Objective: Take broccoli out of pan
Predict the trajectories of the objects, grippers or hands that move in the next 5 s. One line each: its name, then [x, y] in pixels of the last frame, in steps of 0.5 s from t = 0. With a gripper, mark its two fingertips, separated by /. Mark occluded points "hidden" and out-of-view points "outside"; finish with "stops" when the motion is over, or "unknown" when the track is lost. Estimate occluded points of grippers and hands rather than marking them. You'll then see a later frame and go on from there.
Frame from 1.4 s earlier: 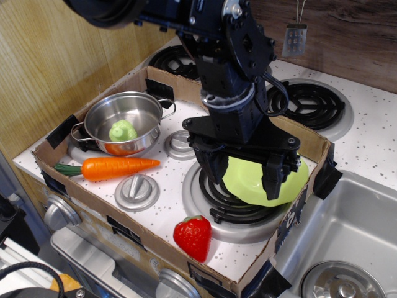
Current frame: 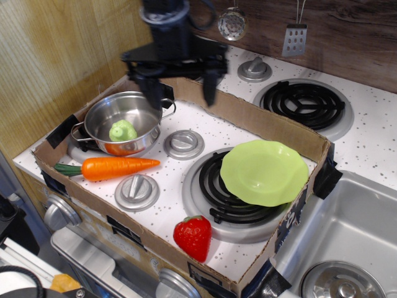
green toy broccoli: [123, 132] [123, 132] [123, 132] [123, 132] [117, 134] [121, 121] [126, 108] [144, 79] [183, 120] [220, 178] [250, 213]
black robot gripper: [156, 109]/[210, 105] [124, 108]/[174, 105] [107, 116]/[154, 114] [94, 129]/[139, 125] [92, 137]/[136, 133] [99, 126]/[140, 124] [106, 115]/[144, 114] [125, 87]/[163, 86] [162, 130]/[203, 125] [197, 192]/[239, 180] [228, 230]/[272, 219]

